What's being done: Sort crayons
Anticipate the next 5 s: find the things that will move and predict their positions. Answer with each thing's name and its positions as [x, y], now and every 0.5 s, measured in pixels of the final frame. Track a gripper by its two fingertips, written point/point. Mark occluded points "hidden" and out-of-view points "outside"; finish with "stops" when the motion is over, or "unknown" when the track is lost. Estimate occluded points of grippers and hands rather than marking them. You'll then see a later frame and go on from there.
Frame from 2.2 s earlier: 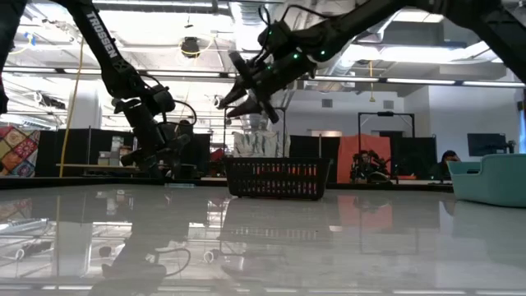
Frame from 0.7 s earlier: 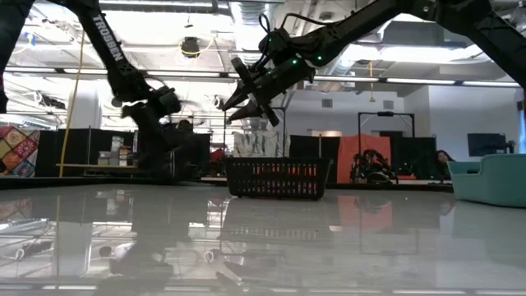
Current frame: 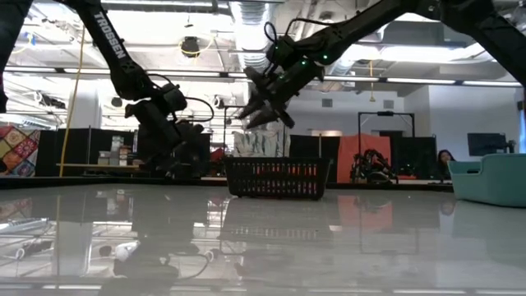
robot's left gripper: [189, 178]/[201, 170] [224, 157]/[232, 149] [246, 139]/[254, 131] [246, 145]/[253, 137] [243, 148]/[250, 141] [237, 152]/[244, 145] stops
robot's right gripper: [240, 116]/[247, 124] [289, 142]/[297, 145] [311, 171]/[320, 173] [320, 174]/[329, 175] [307, 172]/[315, 173] [292, 174]/[300, 176] [288, 181]/[297, 184] [292, 164]/[299, 166] [302, 176]/[309, 176] [305, 184]/[310, 185] [317, 193]/[317, 193]

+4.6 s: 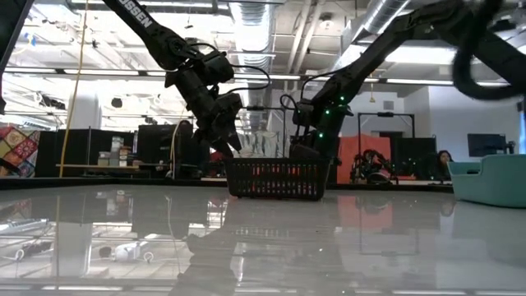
light blue crayon: hidden hidden hidden [372, 81] [419, 106] [496, 149] hidden hidden hidden hidden hidden
robot's left gripper: [233, 155]/[240, 148] [236, 153]/[243, 146] [236, 153]/[242, 146] [236, 153]/[241, 147] [245, 147]/[250, 138] [252, 144]/[257, 133] [258, 123]/[260, 107] [259, 74]/[254, 56] [238, 37]/[230, 22] [218, 45]/[212, 32] [183, 42]/[177, 29]
robot's right gripper: [307, 187]/[313, 188] [318, 194]/[318, 194] [347, 171]/[347, 171] [373, 95]/[373, 95] [467, 90]/[467, 90] outside [524, 153]/outside [468, 126]/[482, 132] [420, 59]/[424, 66] outside outside/[374, 1]

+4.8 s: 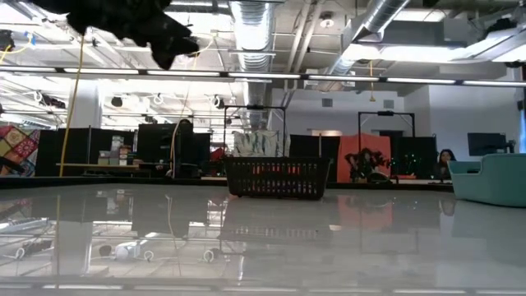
robot's left gripper: [199, 45]/[192, 32] [162, 45]/[155, 34] [143, 55]/[137, 46] [139, 79]/[138, 73] [138, 71]/[139, 67] [135, 77]/[123, 71] [127, 71]/[111, 62] [119, 70]/[99, 59] [119, 72]/[98, 61] [123, 85]/[105, 75] [123, 86]/[106, 77]
robot's right gripper: outside [378, 23]/[373, 30] [393, 34]/[388, 39] [405, 53]/[401, 58] [404, 66]/[402, 70] [409, 55]/[404, 59] [402, 60]/[398, 64] [402, 99]/[398, 102] [401, 91]/[398, 96] stops

